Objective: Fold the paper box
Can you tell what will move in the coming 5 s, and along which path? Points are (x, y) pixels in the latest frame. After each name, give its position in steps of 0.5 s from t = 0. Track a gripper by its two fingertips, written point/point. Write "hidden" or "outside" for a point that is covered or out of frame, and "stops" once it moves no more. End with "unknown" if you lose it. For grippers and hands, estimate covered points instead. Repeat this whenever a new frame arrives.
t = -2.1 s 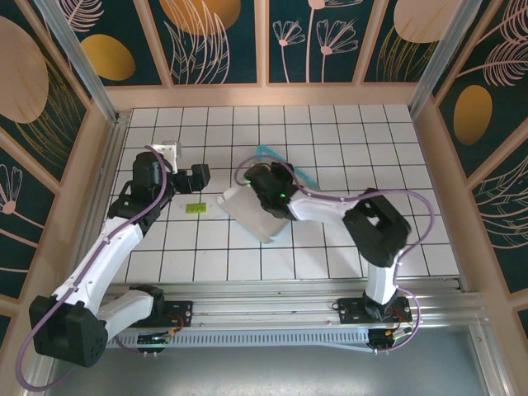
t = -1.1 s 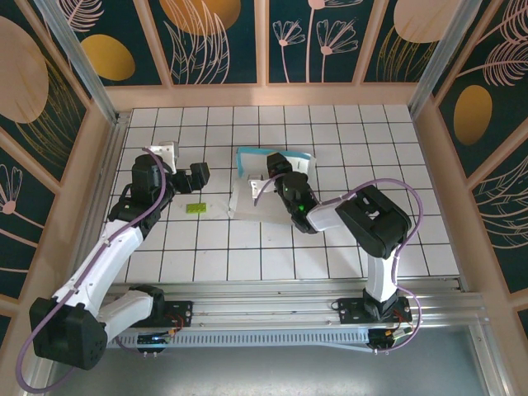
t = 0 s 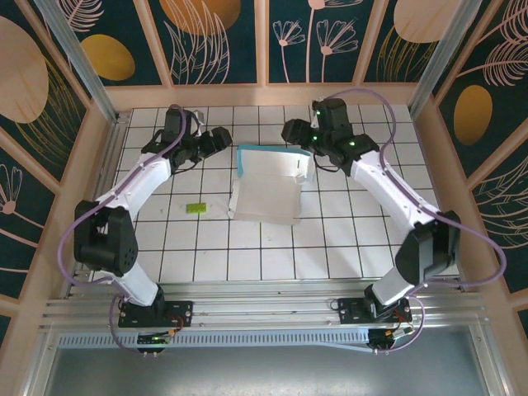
robot's left gripper: (211, 149)/(228, 139) (224, 154)/(240, 145) (232, 154)/(242, 149) (237, 154)/(244, 151) (239, 158)/(245, 156) stops
robot's right gripper: (286, 131)/(303, 137) (292, 142)/(306, 151) (292, 152)/(304, 160) (293, 155)/(302, 161) (294, 155)/(304, 160) (294, 151)/(301, 154) (301, 148)/(310, 151) (299, 146)/(307, 150) (298, 148)/(305, 151) (297, 146)/(301, 148) (310, 151)/(317, 156)

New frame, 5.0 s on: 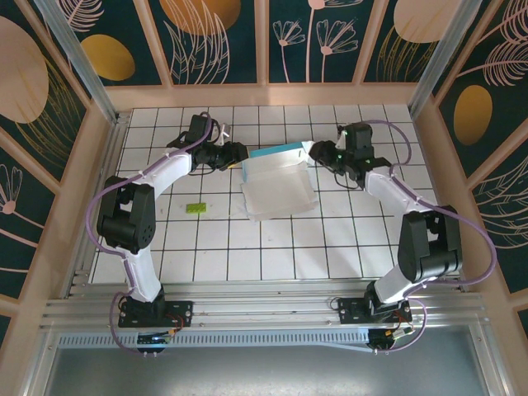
robot's left gripper: (239, 161)/(248, 156) (239, 161)/(247, 156) (237, 160)/(247, 155) (230, 153)/(244, 143) (239, 157)/(247, 151) (241, 156)/(247, 151) stops
robot's right gripper: (311, 152)/(319, 158) (306, 166)/(315, 171) (301, 163)/(310, 167) (301, 162)/(308, 165) (300, 164)/(305, 166) (297, 163)/(301, 164) (292, 163)/(299, 164) (305, 155)/(328, 155) (310, 150)/(322, 146) (309, 159)/(312, 158) (305, 162)/(307, 162)

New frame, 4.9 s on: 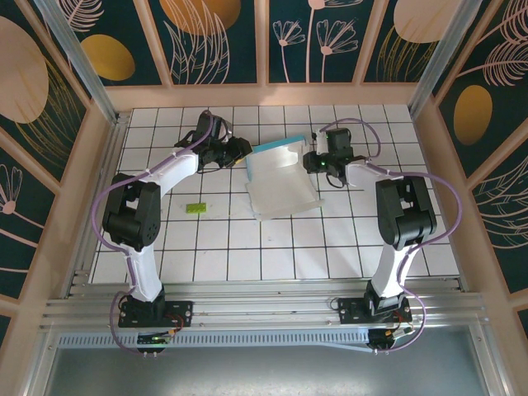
blue and white paper box: (280, 177) (280, 178) (266, 171) (260, 168) (260, 169) (261, 168) (261, 168) (259, 169) (258, 171) stops
robot's left gripper: (245, 156)/(251, 151) (245, 157)/(252, 152) (224, 139)/(240, 132) (259, 180)/(259, 180) (283, 191)/(283, 191) (288, 195)/(288, 195) (289, 194)/(289, 194) (289, 193)/(289, 193) (273, 186)/(277, 183) (220, 125)/(231, 116) (225, 145)/(237, 138)
robot's right gripper: (305, 160)/(307, 160) (304, 162)/(305, 162) (303, 165)/(304, 165) (303, 167)/(303, 167) (303, 168)/(303, 168) (301, 166)/(301, 166) (297, 167)/(298, 167) (292, 171)/(293, 171) stops

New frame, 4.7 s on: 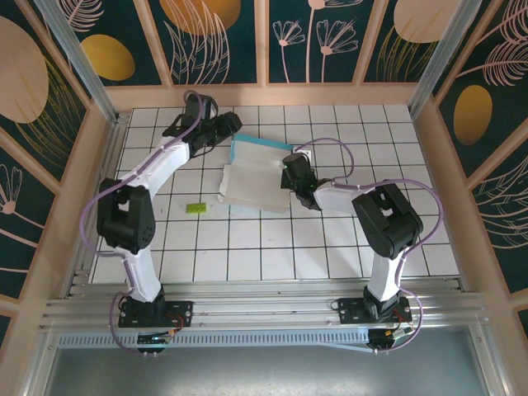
blue and white paper box: (258, 173) (258, 176) (261, 176) (264, 176) stops
robot's left gripper: (225, 131)/(237, 123) (230, 145)/(238, 140) (232, 148)/(238, 143) (236, 149)/(242, 145) stops
robot's right gripper: (293, 172)/(294, 172) (293, 172)/(293, 172) (286, 168)/(288, 168) (284, 179)/(293, 179) (290, 169)/(312, 166) (300, 170)/(312, 161) (295, 166)/(304, 158) (302, 173)/(309, 159) (303, 168)/(308, 158) (297, 169)/(302, 159) (293, 163)/(298, 155)

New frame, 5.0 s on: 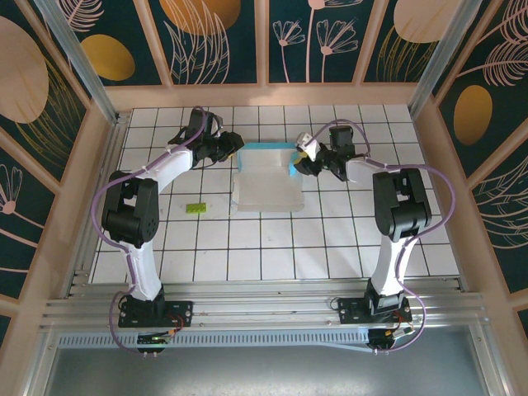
blue and white paper box: (268, 177) (271, 173) (274, 169) (277, 165) (279, 164) (281, 166) (298, 178) (312, 194) (313, 213) stops
robot's left gripper: (237, 150)/(243, 145) (235, 150)/(241, 145) (235, 150)/(241, 145) (235, 152)/(241, 147) (236, 153)/(242, 148) (236, 153)/(242, 148) (224, 142)/(240, 131) (194, 150)/(216, 154) (202, 163)/(223, 177) (225, 178)/(241, 194) (262, 225)/(261, 257)
robot's right gripper: (293, 163)/(298, 155) (289, 153)/(294, 148) (290, 144)/(293, 142) (289, 140)/(290, 140) (289, 146)/(290, 146) (289, 146)/(290, 146) (292, 147)/(293, 146) (292, 169)/(292, 168) (287, 201)/(282, 194) (273, 182)/(283, 169) (322, 223)/(340, 233)

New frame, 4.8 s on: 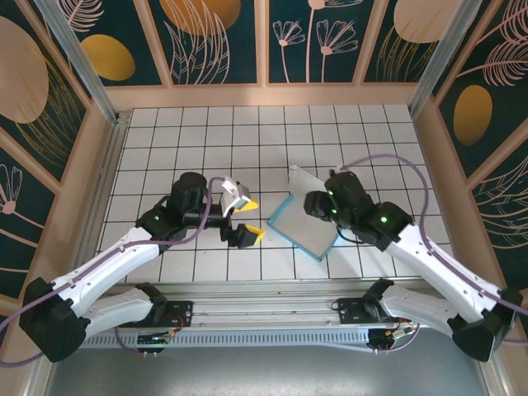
blue and white paper box: (313, 213) (310, 207) (307, 202) (304, 196) (288, 175) (276, 159) (276, 160) (276, 160) (274, 161) (272, 161) (269, 160)
robot's left gripper: (258, 207)/(264, 232) (256, 233)/(253, 269) (253, 219)/(257, 253) (248, 203)/(261, 232) (215, 164)/(243, 176) (206, 154)/(232, 162) (214, 121)/(234, 129) (222, 123)/(240, 135) (224, 132)/(242, 144) (224, 134)/(240, 144) (232, 120)/(242, 140)
robot's right gripper: (309, 200)/(325, 202) (322, 237)/(339, 249) (333, 239)/(342, 244) (331, 219)/(332, 219) (308, 173)/(308, 173) (304, 163)/(314, 164) (322, 121)/(334, 119) (306, 138)/(317, 132) (305, 146)/(309, 144) stops

